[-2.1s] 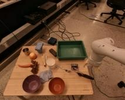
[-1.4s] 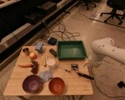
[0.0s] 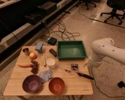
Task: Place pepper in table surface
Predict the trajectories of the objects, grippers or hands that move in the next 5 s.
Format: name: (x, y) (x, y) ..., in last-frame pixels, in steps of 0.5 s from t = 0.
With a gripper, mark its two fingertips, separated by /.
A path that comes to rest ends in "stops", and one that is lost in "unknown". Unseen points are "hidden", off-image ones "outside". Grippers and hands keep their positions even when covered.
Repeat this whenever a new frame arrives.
robot's right gripper: (84, 65)/(97, 71) (84, 65)/(97, 71) (81, 62)/(94, 66) (72, 60)/(83, 58) (69, 60)/(78, 55) (68, 59)/(76, 54) (58, 56)/(64, 49) (44, 57)/(48, 48) (41, 60)/(42, 50) (41, 60)/(42, 50) (34, 57)/(34, 47)

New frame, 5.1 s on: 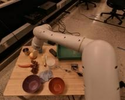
robot's right gripper: (33, 57)/(31, 47) (27, 59)/(26, 49) (24, 62)/(22, 53) (23, 66)/(21, 58) (24, 70)/(21, 61) (25, 71)/(23, 62) (25, 71)/(23, 62) (28, 68)/(26, 59) (28, 67)/(26, 59) (27, 67)/(25, 59) (26, 67)/(23, 59)

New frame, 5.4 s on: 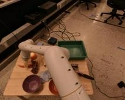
orange pepper: (25, 66) (24, 65) (24, 64) (24, 63) (24, 63) (24, 63) (24, 63) (24, 63) (22, 59) (21, 56) (17, 56)
yellow-red apple: (33, 56) (34, 56) (34, 56) (35, 56) (35, 56) (35, 56) (35, 56) (35, 56) (35, 55) (35, 54) hidden
robot's right gripper: (24, 67)/(22, 59) (24, 66)/(22, 59) (24, 62)/(23, 60) (24, 61)/(24, 60) (24, 61)/(24, 61) (24, 61)/(24, 61) (24, 61)/(24, 61) (24, 61)/(24, 61) (23, 58)/(22, 57) (21, 55)/(21, 55) (18, 56)/(18, 55)

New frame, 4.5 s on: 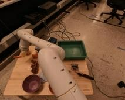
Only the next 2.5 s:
orange pepper: (21, 56) (17, 56) (16, 58) (19, 62) (21, 62) (24, 61)
robot's right gripper: (21, 55)/(21, 55) (18, 56)/(18, 55) (16, 58)/(16, 57) (18, 62)/(18, 62) (19, 62)/(19, 62) (23, 61)/(23, 60)

